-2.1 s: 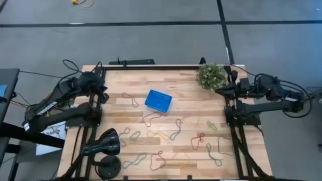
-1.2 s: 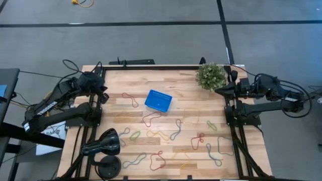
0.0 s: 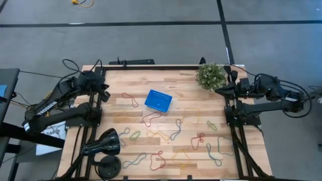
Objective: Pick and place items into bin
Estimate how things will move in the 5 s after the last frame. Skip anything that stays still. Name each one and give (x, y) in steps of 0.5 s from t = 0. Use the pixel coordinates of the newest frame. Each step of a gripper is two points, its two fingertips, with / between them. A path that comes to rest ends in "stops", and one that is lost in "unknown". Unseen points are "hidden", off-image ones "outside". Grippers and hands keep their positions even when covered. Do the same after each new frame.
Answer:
robot's left gripper: (109, 86)/(109, 86) (121, 82)/(121, 82) (129, 86)/(129, 86) (126, 90)/(127, 95) (128, 96)/(129, 100) (129, 98)/(129, 102) (129, 98)/(130, 101) (129, 98)/(129, 100) (127, 95)/(128, 98) stops

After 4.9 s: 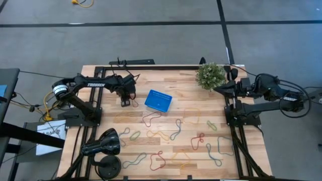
red rubber band: (130, 100) (130, 100) (130, 100) (131, 100) (134, 97) (142, 91) (148, 93) (153, 96) (153, 98) stops
robot's left gripper: (128, 95)/(128, 98) (127, 96)/(128, 99) (128, 98)/(128, 98) (129, 95)/(129, 95) (134, 90)/(134, 90) (141, 84)/(141, 84) (146, 86)/(146, 86) (154, 89)/(154, 89) (149, 93)/(149, 93) stops

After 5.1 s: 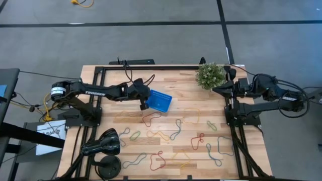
robot's left gripper: (151, 93)/(151, 95) (152, 97)/(152, 100) (145, 112)/(144, 115) (144, 116)/(144, 121) (147, 116)/(146, 122) (146, 120)/(144, 125) (148, 122)/(147, 127) (148, 123)/(147, 128) (147, 124)/(146, 127) (147, 124)/(146, 128) (145, 127)/(145, 127)
robot's right gripper: (212, 89)/(212, 89) (210, 90)/(210, 90) (210, 90)/(210, 90) (208, 92)/(208, 92) (194, 100)/(194, 96) (185, 112)/(184, 107) (179, 114)/(178, 108) stops

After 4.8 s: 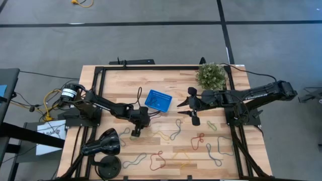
red rubber band: (151, 119) (152, 119) (152, 116) (152, 111) (153, 106) (153, 101) stops
robot's left gripper: (145, 127)/(145, 128) (147, 127)/(147, 127) (146, 114)/(146, 114) (147, 96)/(147, 96) (149, 89)/(149, 89) (149, 90)/(149, 90) (152, 92)/(152, 92) (154, 95)/(154, 95) (152, 91)/(152, 91) (152, 90)/(152, 93) (152, 94)/(151, 96)

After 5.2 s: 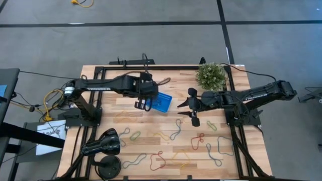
red rubber band: (157, 160) (157, 160) (157, 160) (157, 160) (157, 160) (157, 160) (157, 161) (157, 160) (156, 135) (156, 101) (156, 100)
robot's left gripper: (149, 90)/(148, 92) (150, 114)/(150, 115) (161, 140)/(160, 141) (163, 149)/(159, 154) (162, 151)/(158, 156) (163, 151)/(160, 156) (162, 149)/(159, 153) (160, 151)/(160, 152) (158, 129)/(158, 129) (158, 96)/(158, 96) (160, 92)/(160, 92)
robot's right gripper: (178, 113)/(177, 108) (180, 121)/(178, 115) (181, 126)/(180, 120) stops

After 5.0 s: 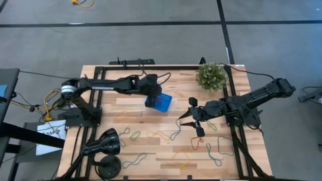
red rubber band: (198, 141) (198, 141) (198, 141) (198, 141) (198, 141) (198, 141) (198, 141) (198, 141) (196, 138) (186, 126) (177, 114)
robot's left gripper: (160, 92)/(160, 92) (159, 91)/(159, 91) (155, 90)/(155, 92) (155, 89)/(154, 93) (151, 87)/(151, 91) (149, 91)/(149, 95) (149, 93)/(149, 97) stops
robot's right gripper: (180, 125)/(179, 119) (180, 125)/(179, 119) (180, 125)/(179, 119) (180, 125)/(179, 119) (187, 129)/(187, 124) (202, 135)/(202, 130) (200, 138)/(200, 133) (202, 139)/(202, 134) (202, 138)/(202, 136) (194, 136)/(194, 135) (180, 116)/(180, 116)

